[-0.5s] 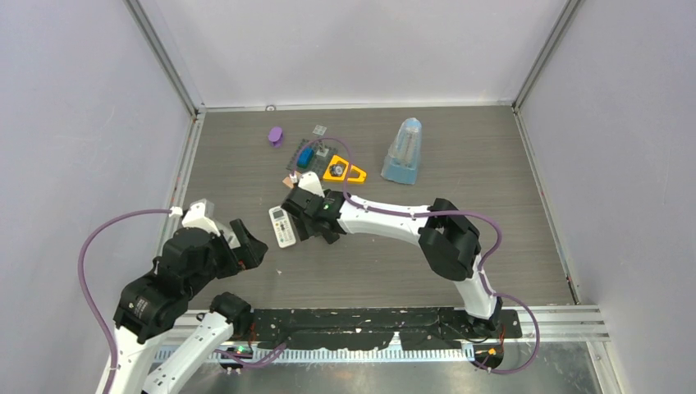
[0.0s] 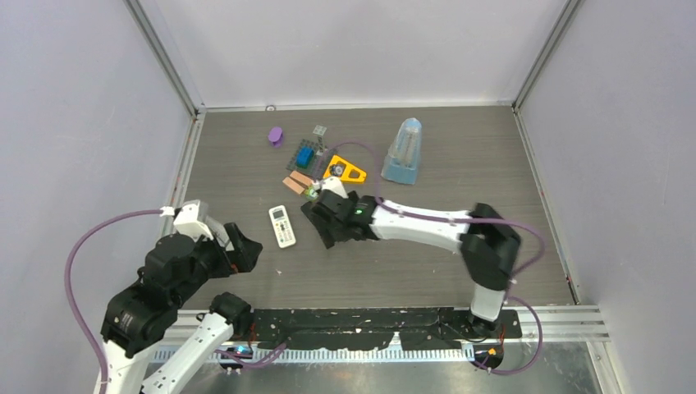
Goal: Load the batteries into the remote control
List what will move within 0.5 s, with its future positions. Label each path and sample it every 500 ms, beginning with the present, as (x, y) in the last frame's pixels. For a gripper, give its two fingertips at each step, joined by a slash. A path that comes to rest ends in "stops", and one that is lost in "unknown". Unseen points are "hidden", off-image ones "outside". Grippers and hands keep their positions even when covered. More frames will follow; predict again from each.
left gripper: (231, 223)/(210, 220) (212, 236)/(196, 252)
right gripper: (328, 247)/(355, 236) (443, 208)/(474, 245)

